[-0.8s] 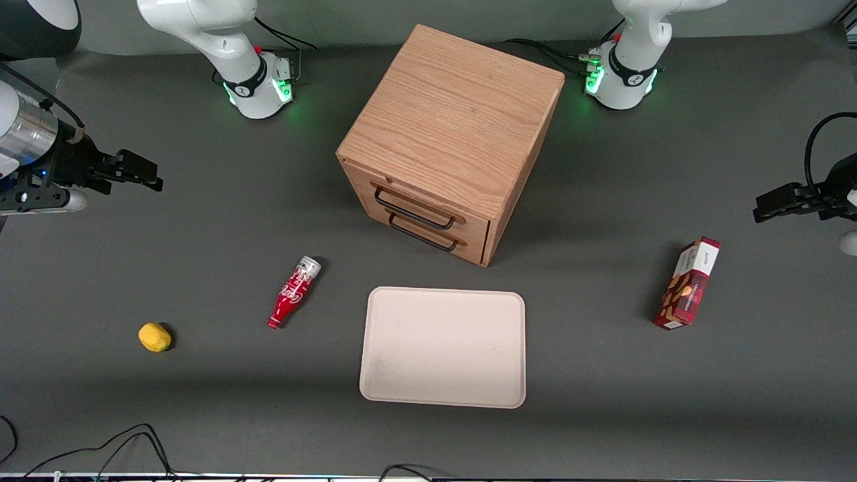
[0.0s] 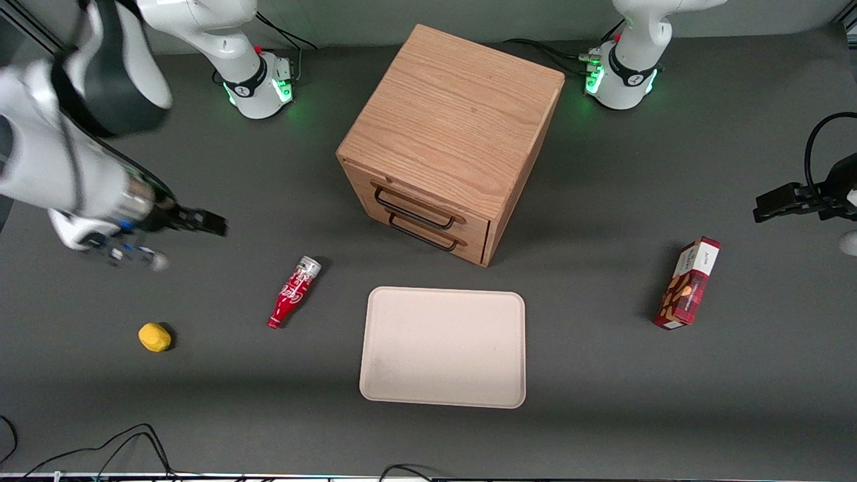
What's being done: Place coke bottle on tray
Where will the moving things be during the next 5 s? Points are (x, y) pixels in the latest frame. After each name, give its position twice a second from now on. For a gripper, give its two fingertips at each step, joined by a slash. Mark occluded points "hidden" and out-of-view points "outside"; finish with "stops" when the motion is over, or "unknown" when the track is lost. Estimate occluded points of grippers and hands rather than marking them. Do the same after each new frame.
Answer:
red coke bottle: (295, 291) (295, 291) (295, 291) (296, 292) (292, 295) (249, 285) (186, 249) (242, 293) (339, 324) (374, 336) (376, 338)
gripper: (183, 227)/(225, 233) (259, 279)/(290, 297) (276, 284)/(303, 303) (288, 283)/(310, 300) (291, 288)/(306, 299) (247, 278)/(265, 291) (175, 239)/(199, 251) (231, 285)/(257, 295) (327, 317)/(351, 322) (366, 331)/(387, 335) (370, 337)/(391, 339)

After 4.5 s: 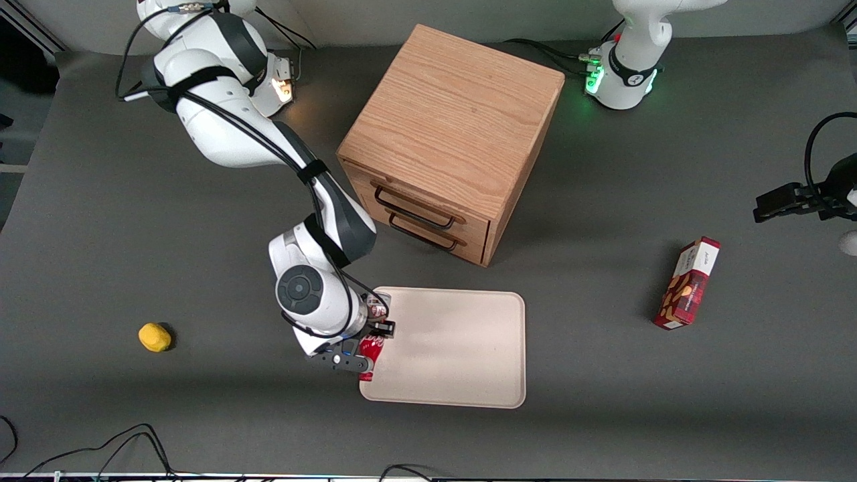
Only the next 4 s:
gripper: (365, 331)/(387, 335) (370, 337)/(391, 339) (367, 338)/(396, 341) (363, 337)/(399, 340) (355, 335)/(391, 339) (276, 297)/(317, 304) (186, 234)/(230, 242) (119, 177)/(169, 183) (119, 167)/(169, 170)

